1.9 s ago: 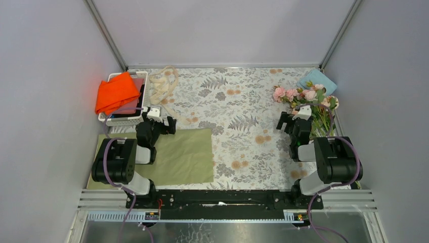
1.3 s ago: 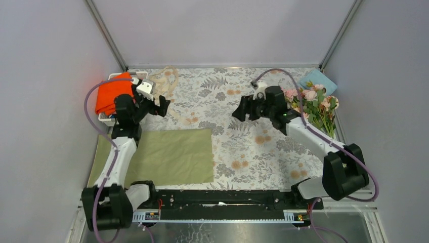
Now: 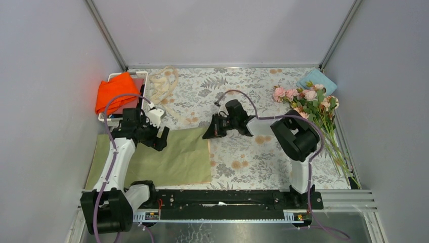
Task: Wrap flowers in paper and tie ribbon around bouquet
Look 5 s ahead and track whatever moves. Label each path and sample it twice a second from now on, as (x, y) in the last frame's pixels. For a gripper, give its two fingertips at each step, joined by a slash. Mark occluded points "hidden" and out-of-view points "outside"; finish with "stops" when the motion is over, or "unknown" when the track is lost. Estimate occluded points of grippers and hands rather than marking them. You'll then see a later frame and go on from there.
orange and green wrapping paper: (150, 158) (210, 131) (240, 106) (237, 99) (236, 95) (241, 71) (239, 72) (238, 72) (238, 64) (230, 88) (223, 115)
robot's left gripper: (151, 136)/(166, 144) (160, 111)/(175, 122) (206, 101)/(214, 121) (204, 84)/(216, 103) (202, 85)/(202, 85) (187, 63)/(187, 63) (175, 59)/(175, 59) (171, 58)/(171, 58) (167, 55)/(167, 55) (176, 54)/(176, 54) (184, 78)/(184, 78)
robot's right gripper: (203, 137)/(203, 137) (231, 99)/(231, 99) (244, 60)/(244, 60) (244, 50)/(244, 50) (236, 72)/(251, 70) (260, 99)/(279, 95) (271, 91)/(288, 86) (277, 84)/(293, 73) (279, 80)/(279, 80) (275, 103)/(275, 103) (263, 119)/(263, 119)

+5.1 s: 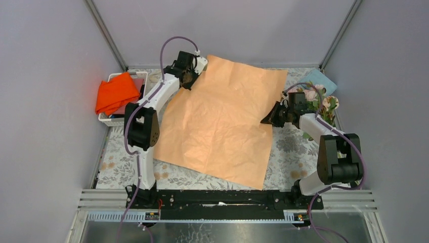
pink rose stem: (302, 115) (302, 115) (302, 115) (302, 115) (302, 115) (305, 104) (300, 74) (259, 66) (217, 102) (209, 119) (206, 122)
peach rose stem: (314, 136) (314, 136) (314, 136) (314, 136) (313, 136) (307, 135) (300, 133) stops
robot's left gripper: (185, 84)/(185, 84) (190, 84)/(190, 84) (185, 77)/(197, 87) (175, 74)/(189, 87) (175, 88)/(188, 100) (175, 89)/(188, 100) (177, 87)/(190, 99) (185, 78)/(196, 91) (164, 99)/(178, 106) (151, 127)/(165, 135) (151, 147)/(162, 159)
robot's right gripper: (262, 122)/(262, 122) (277, 107)/(287, 111) (293, 95)/(300, 97) (278, 96)/(287, 93) (282, 99)/(287, 96) (291, 81)/(291, 81) (326, 24)/(326, 24) (239, 29)/(239, 29) (203, 77)/(203, 77) (205, 83)/(217, 78) (246, 76)/(257, 76)

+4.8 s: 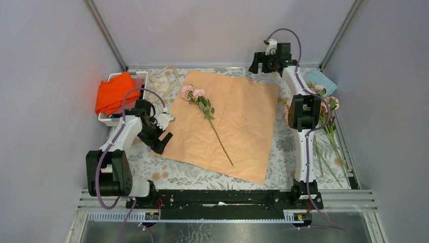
orange and green wrapping paper: (219, 125) (215, 127) (224, 128) (232, 127) stops
pink rose stem: (207, 121) (203, 124) (212, 124) (219, 121) (219, 119) (219, 119) (218, 107) (221, 101) stops
pink rose stem: (320, 132) (320, 132) (320, 132) (320, 132) (320, 132) (320, 132) (320, 132) (320, 132) (320, 132) (320, 133) (326, 109)
pale pink rose stem: (332, 130) (332, 130) (332, 130) (332, 130) (332, 130) (332, 130) (332, 130) (332, 130) (332, 130) (332, 130) (343, 127)
robot's left gripper: (150, 141)/(162, 152) (154, 149)/(164, 162) (150, 138)/(162, 150) (153, 115)/(167, 126) (156, 115)/(170, 125) (157, 123)/(171, 133) (147, 120)/(161, 130) (146, 120)/(161, 130) (153, 113)/(168, 122) (154, 114)/(169, 123) (155, 116)/(169, 125)
robot's right gripper: (247, 71)/(260, 69) (234, 81)/(241, 81) (251, 88)/(251, 88) (264, 80)/(267, 82) (238, 90)/(250, 88) (216, 118)/(223, 115) (219, 103)/(219, 103) (233, 95)/(241, 94) (304, 108)/(312, 111) (307, 124)/(315, 126) (321, 111)/(321, 111)

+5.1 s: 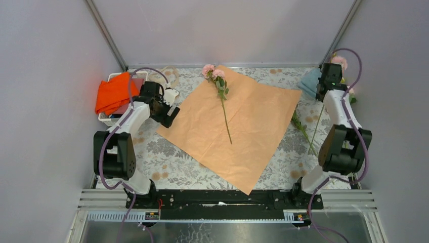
pink rose stem: (328, 101) (285, 51) (252, 75) (218, 100) (211, 105) stops
peach rose stem: (304, 134) (304, 134) (304, 134) (304, 134) (304, 134) (304, 134) (310, 119) (255, 79) (217, 94) (219, 103) (219, 103)
robot's left gripper: (156, 115)/(170, 124) (166, 98)/(179, 108) (167, 106)/(180, 115) (166, 107)/(179, 117) (165, 111)/(179, 119) (165, 111)/(179, 120) (165, 111)/(178, 120) (165, 113)/(178, 121) (162, 116)/(176, 124) stops
robot's right gripper: (326, 99)/(326, 99) (283, 58)/(283, 58) (217, 95)/(217, 95) (227, 94)/(235, 92) (300, 116)/(315, 121) (295, 129)/(308, 134) (306, 123)/(306, 123) (261, 68)/(261, 68) (216, 98)/(218, 98) (262, 86)/(273, 85) (327, 113)/(341, 115)

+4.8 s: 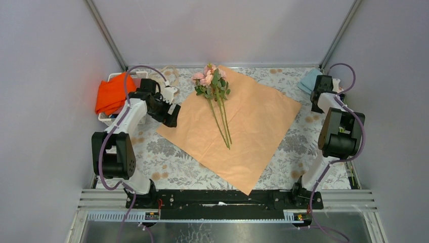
pale pink rose stem: (342, 131) (344, 117) (346, 103) (289, 49) (216, 94) (217, 106) stops
peach rose stem: (343, 137) (343, 137) (343, 137) (343, 137) (343, 137) (343, 137) (343, 137) (346, 131) (348, 124) (335, 80) (233, 83)
robot's left gripper: (162, 117)/(176, 125) (161, 117)/(175, 125) (161, 117)/(175, 125) (161, 109)/(175, 117) (164, 107)/(177, 115) (164, 110)/(177, 118) stops
robot's right gripper: (322, 112)/(338, 115) (334, 116)/(346, 118) (344, 114)/(344, 114) (286, 59)/(286, 59) (214, 93)/(214, 93) (236, 88)/(248, 85) (337, 118)/(350, 120) (338, 123)/(350, 124) (343, 131)/(344, 131) (336, 82)/(336, 82) (230, 82)/(230, 82)

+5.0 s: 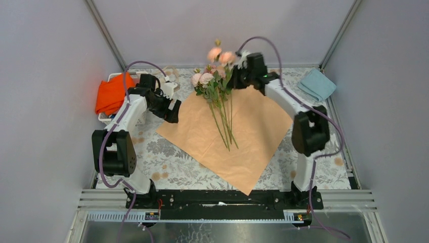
pink rose stem: (211, 105) (211, 105) (211, 105) (212, 106) (215, 106) stops
peach rose stem: (226, 83) (229, 106) (233, 109) stops
robot's left gripper: (164, 113)/(177, 121) (163, 115)/(176, 123) (165, 110)/(178, 116) (192, 100)/(197, 102) (205, 101)/(210, 104) (203, 100)/(210, 105) (183, 115)/(190, 130) (179, 137)/(184, 154) (167, 123)/(175, 139) (171, 124)/(178, 139) (180, 133)/(184, 151)
robot's right gripper: (228, 86)/(228, 86) (227, 100)/(228, 100) (229, 96)/(238, 94) (244, 96)/(246, 95) (235, 95)/(236, 95) (239, 97)/(243, 96) (283, 88)/(296, 90) (272, 92)/(283, 93) (272, 102)/(279, 103) (239, 118)/(246, 109) (241, 177)/(234, 163)

